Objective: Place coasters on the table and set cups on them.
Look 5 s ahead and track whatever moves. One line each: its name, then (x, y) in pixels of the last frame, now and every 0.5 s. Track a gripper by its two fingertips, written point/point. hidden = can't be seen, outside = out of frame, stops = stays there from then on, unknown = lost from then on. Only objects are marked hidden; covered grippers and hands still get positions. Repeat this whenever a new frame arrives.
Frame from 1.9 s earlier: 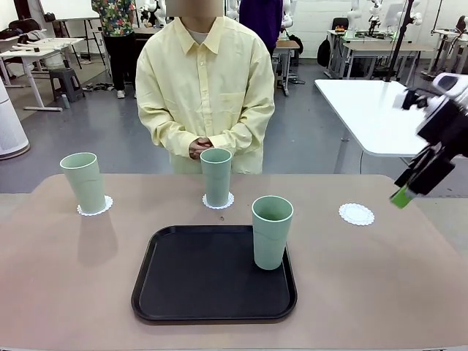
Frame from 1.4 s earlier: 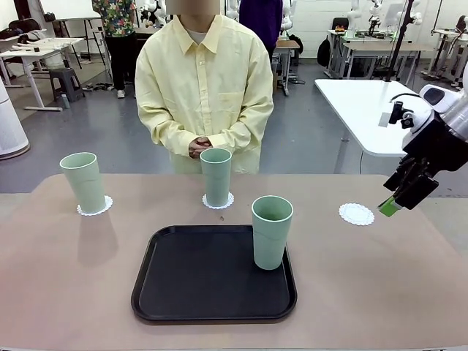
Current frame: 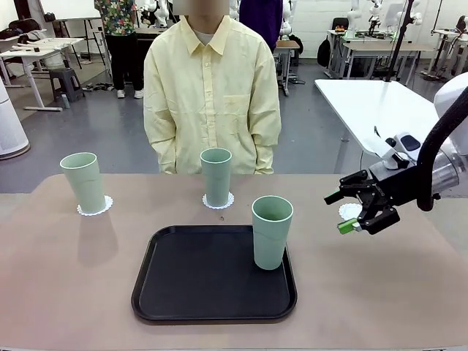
robot's right gripper: (326, 202)/(338, 228) (330, 208)/(342, 234) (329, 208)/(342, 234) (319, 217)/(329, 244) (301, 224)/(311, 250) (290, 224)/(300, 251) (285, 222)/(293, 249) (282, 222)/(289, 249) (277, 222)/(284, 249) (271, 224)/(278, 250) (263, 229)/(269, 252)

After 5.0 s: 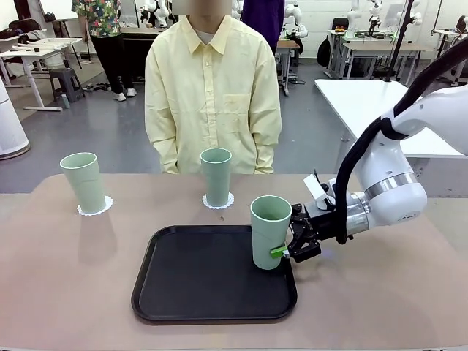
light green cup: (270, 230) (268, 230) (270, 206) (272, 181) (273, 167) (274, 166) (346, 120) (378, 97) (388, 92) (387, 104) (389, 132)
robot's right gripper: (263, 229)/(269, 252) (261, 231)/(267, 253) (262, 225)/(268, 246) (268, 183)/(274, 203) (265, 172)/(271, 195) (267, 170)/(274, 192) (333, 128)/(335, 144) (375, 101)/(374, 115) (379, 99)/(378, 113) (378, 109)/(377, 122) (384, 138)/(385, 149)

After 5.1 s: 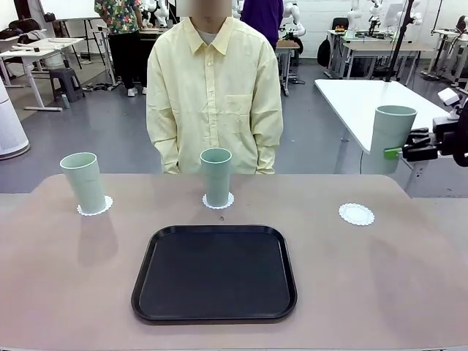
light green cup: (389, 138) (383, 158) (384, 168) (382, 170) (377, 174) (369, 184) (366, 188) stops
robot's right gripper: (384, 143)/(385, 153) (376, 163)/(380, 172) (374, 172)/(382, 185) (373, 173)/(381, 187) (369, 176)/(377, 190) (358, 187)/(367, 201) (355, 192)/(365, 206) stops

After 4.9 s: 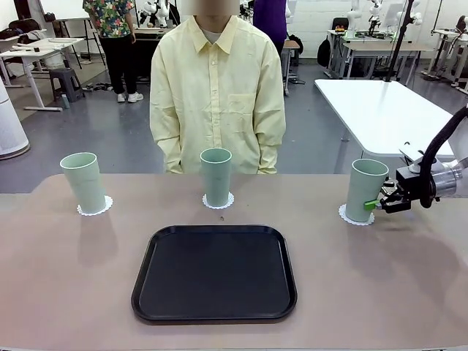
robot's right gripper: (355, 191)/(364, 206) (356, 191)/(366, 207) (356, 190)/(367, 208) (356, 191)/(367, 208) (358, 189)/(370, 206) (361, 189)/(372, 206) (368, 186)/(378, 203) (371, 186)/(382, 202) (401, 175)/(409, 190) (401, 171)/(397, 184) (416, 167)/(398, 181)

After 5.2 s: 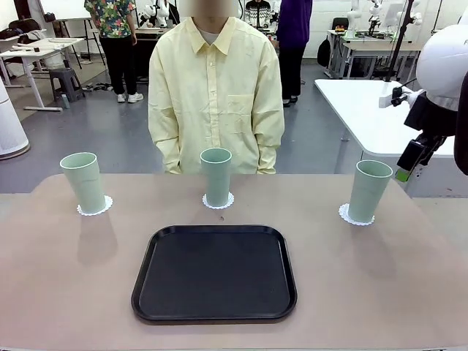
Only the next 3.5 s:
robot's right gripper: (421, 164)/(401, 179) (421, 165)/(402, 179) (420, 165)/(400, 179) outside/(452, 189) outside outside outside outside

